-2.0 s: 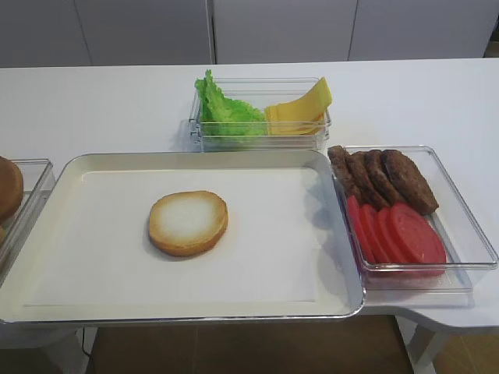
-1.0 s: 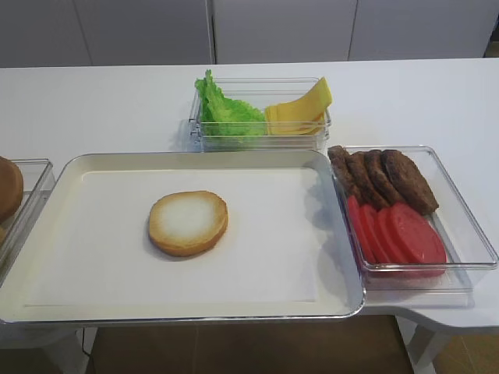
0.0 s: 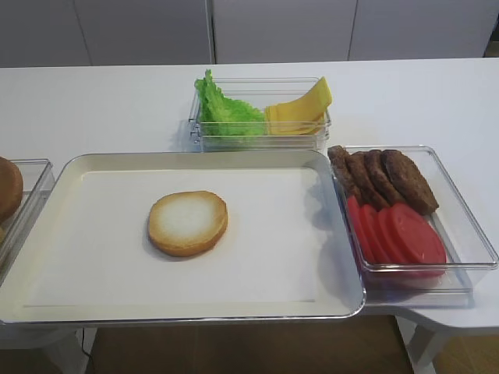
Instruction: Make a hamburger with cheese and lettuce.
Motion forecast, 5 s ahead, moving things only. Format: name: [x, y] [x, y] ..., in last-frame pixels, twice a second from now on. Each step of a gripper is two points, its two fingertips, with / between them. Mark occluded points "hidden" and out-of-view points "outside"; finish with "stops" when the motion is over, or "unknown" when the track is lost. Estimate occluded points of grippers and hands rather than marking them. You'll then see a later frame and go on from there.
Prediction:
green lettuce leaf: [224, 108] [224, 108] [224, 108] [224, 108] [224, 108] [224, 108] [224, 108] [224, 108] [220, 100] [219, 77] [220, 47]
robot's right gripper: outside outside/[467, 4] outside [215, 39]/[239, 48] [207, 83]/[230, 89] [210, 84]/[229, 90] [215, 86]/[219, 87] [213, 86]/[214, 86] [210, 65]/[211, 65] [212, 36]/[213, 36] [215, 9]/[216, 9]

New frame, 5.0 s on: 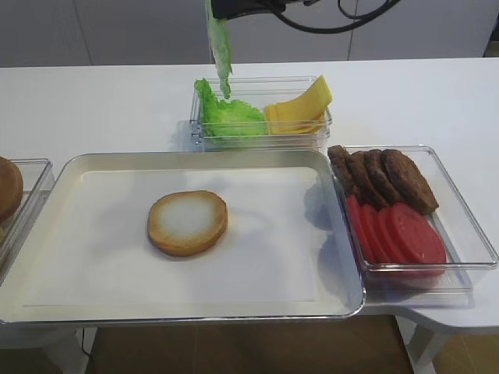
green lettuce leaf: [220, 47] [241, 91] [214, 157] [213, 159] [223, 178] [214, 172] [210, 179] [203, 193] [203, 194] [203, 195] [203, 198]
robot's right gripper: [215, 9]/[216, 9] [236, 50]/[237, 50] [211, 119]/[213, 119] [209, 126]/[210, 126] [215, 149]/[216, 149] [203, 144]/[204, 144] [194, 152]/[195, 151] [184, 166]/[185, 166] [182, 169]/[183, 169] [180, 171]/[181, 171] [177, 170]/[178, 170]

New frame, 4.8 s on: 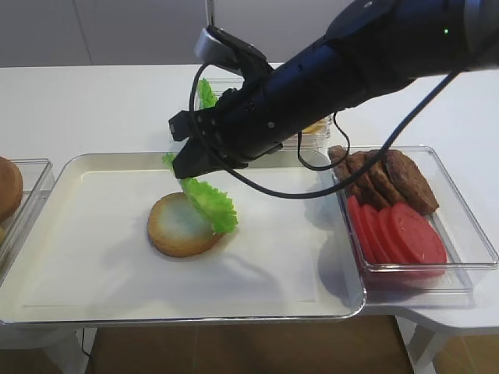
green lettuce leaf: [203, 197] [203, 200] [203, 203] [195, 211] [186, 221] stops
robot's right gripper: [178, 170]/[179, 170] [177, 170]/[178, 170] [175, 176]/[176, 176] [169, 181]/[174, 182] [164, 179]/[175, 180] [178, 173]/[204, 173] [284, 153]/[311, 149] [453, 123]/[487, 118] outside outside outside

